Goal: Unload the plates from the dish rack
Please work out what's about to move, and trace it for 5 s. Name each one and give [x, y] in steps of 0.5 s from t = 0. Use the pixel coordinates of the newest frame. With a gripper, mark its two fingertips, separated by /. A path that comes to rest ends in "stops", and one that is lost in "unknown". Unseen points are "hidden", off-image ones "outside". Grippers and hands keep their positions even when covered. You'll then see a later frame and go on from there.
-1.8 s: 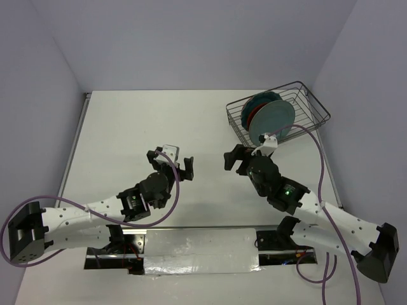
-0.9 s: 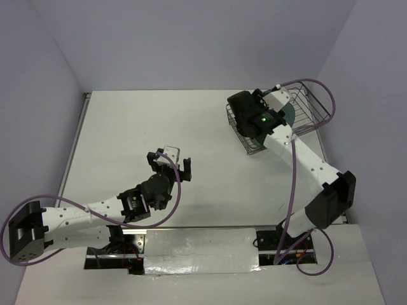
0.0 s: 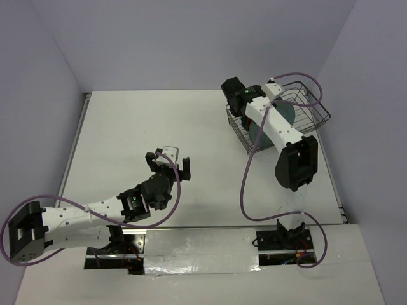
grey-green round plate: [272, 123] [272, 123] [272, 123] [273, 123] [273, 122] [273, 120] [273, 111] [268, 95] hidden [187, 109] [191, 120]
robot's left gripper: [165, 152]/[188, 157] [165, 153]/[188, 157] [165, 153]/[187, 157] [165, 153]/[187, 157] [165, 153]/[187, 157] [164, 153]/[187, 157] [164, 153]/[187, 157] [164, 153]/[187, 157] [156, 153]/[178, 155] [136, 155]/[155, 154] [134, 157]/[154, 154]
robot's right gripper: [259, 107]/[266, 116] [261, 110]/[267, 119] [265, 110]/[270, 117] [265, 112]/[267, 115] [267, 113]/[268, 113] [267, 109]/[267, 109] [268, 102]/[268, 102] [272, 80]/[272, 80] [225, 75]/[225, 75] [185, 101]/[185, 101] [180, 130]/[180, 130]

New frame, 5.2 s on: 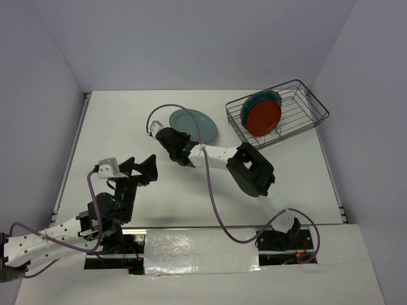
grey-green round plate: [194, 126] [192, 131] [192, 133] stops
robot's left gripper: [134, 157]/[154, 154] [134, 157]/[155, 154] [135, 157]/[155, 154] [135, 157]/[156, 155] [136, 157]/[157, 155] [147, 157]/[169, 158] [152, 157]/[174, 160] stops
robot's right gripper: [184, 134]/[184, 134] [182, 139]/[182, 138] [181, 143]/[185, 136] [178, 150]/[183, 141] [169, 154]/[176, 144] [206, 108]/[216, 107] [239, 114]/[245, 115] [255, 108]/[260, 111] [255, 108]/[260, 112] [254, 109]/[258, 112] [255, 106]/[258, 108]

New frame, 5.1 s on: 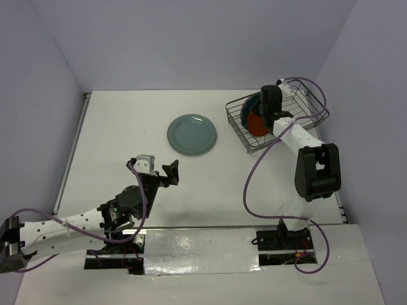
red scalloped plate: [264, 118] [264, 118] [265, 117] [265, 95] [235, 110] [221, 149] [219, 179] stops
robot's left gripper: [154, 157]/[177, 159] [154, 157]/[177, 159] [154, 157]/[177, 159] [152, 156]/[174, 158] [142, 155]/[164, 154] [134, 156]/[156, 152] [135, 156]/[156, 153] [135, 156]/[156, 153] [135, 156]/[157, 153] [144, 157]/[166, 156] [147, 157]/[170, 157]
robot's right gripper: [256, 107]/[257, 108] [255, 106]/[257, 108] [255, 107]/[255, 107] [262, 85]/[262, 85] [205, 102]/[205, 102] [210, 173]/[210, 173] [204, 189]/[204, 189] [200, 195]/[205, 191] [193, 170]/[199, 167] [233, 91]/[242, 94] [253, 96]/[259, 99]

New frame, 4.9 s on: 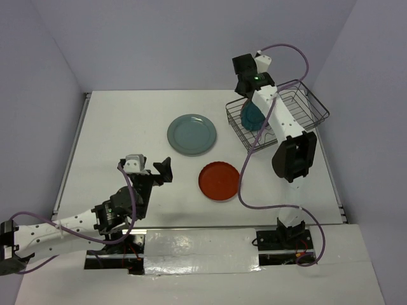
teal scalloped plate: [261, 111] [261, 111] [261, 110] [261, 109] [261, 109] [261, 109] [261, 106] [261, 102] [266, 92] hidden [213, 90]
robot's left gripper: [146, 157]/[169, 157] [147, 157]/[170, 157] [146, 157]/[169, 157] [144, 156]/[167, 156] [144, 156]/[167, 156] [144, 156]/[167, 156] [145, 157]/[168, 156] [145, 157]/[168, 156] [145, 157]/[168, 156] [153, 135]/[176, 134] [131, 99]/[150, 94]
robot's right gripper: [245, 91]/[252, 94] [253, 97]/[259, 100] [255, 97]/[258, 99] [254, 96]/[256, 97] [254, 97]/[256, 98] [254, 97]/[256, 98] [255, 94]/[256, 95] [256, 89]/[257, 90] [262, 76]/[263, 76] [258, 71]/[259, 71] [208, 106]/[209, 105]

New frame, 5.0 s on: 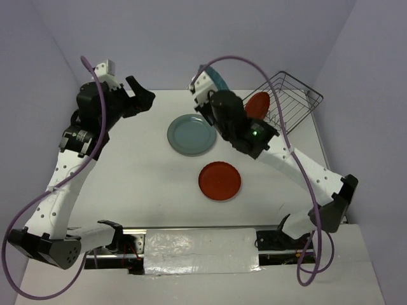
teal scalloped plate: [214, 87] [199, 127] [194, 130] [187, 133] [187, 135] [170, 130] [133, 128] [124, 135] [126, 141] [127, 148] [128, 150]
robot's left gripper: [133, 99]/[153, 94] [146, 114]/[158, 110] [153, 124]/[164, 120] [164, 135]/[174, 131] [169, 139]/[171, 137] [159, 135]/[161, 133] [114, 131]/[116, 128] [114, 149]/[116, 146] [113, 152]/[116, 148] [108, 164]/[116, 154] [97, 157]/[108, 144]
robot's right gripper: [209, 102]/[210, 101] [193, 142]/[194, 141] [187, 146]/[188, 145] [178, 149]/[179, 148] [176, 152]/[176, 150] [178, 160]/[191, 146] [205, 171]/[223, 162] [207, 168]/[225, 161] [208, 168]/[226, 161] stops

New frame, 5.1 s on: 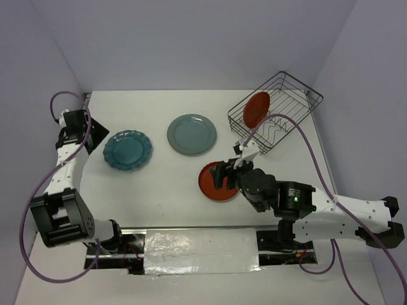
red scalloped plate: [256, 110] [256, 110] [256, 110] [256, 110] [256, 110] [257, 109] [257, 107] [266, 81] [238, 120] [224, 155] [221, 169]
robot's left gripper: [94, 146]/[106, 132] [157, 132]/[174, 132] [172, 149]/[189, 154] [172, 151]/[189, 155] [172, 151]/[189, 154] [171, 150]/[189, 154] [171, 150]/[188, 154] [169, 148]/[186, 152] [156, 145]/[174, 147] [141, 147]/[159, 145] [141, 148]/[159, 144]
robot's right gripper: [210, 167]/[228, 160] [225, 143]/[242, 142] [244, 103]/[257, 108] [245, 103]/[255, 106] [243, 103]/[250, 106] [244, 103]/[248, 105] [247, 103]/[247, 103] [254, 76]/[254, 76] [215, 123]/[215, 123] [212, 169]/[212, 169] [207, 182]/[207, 182]

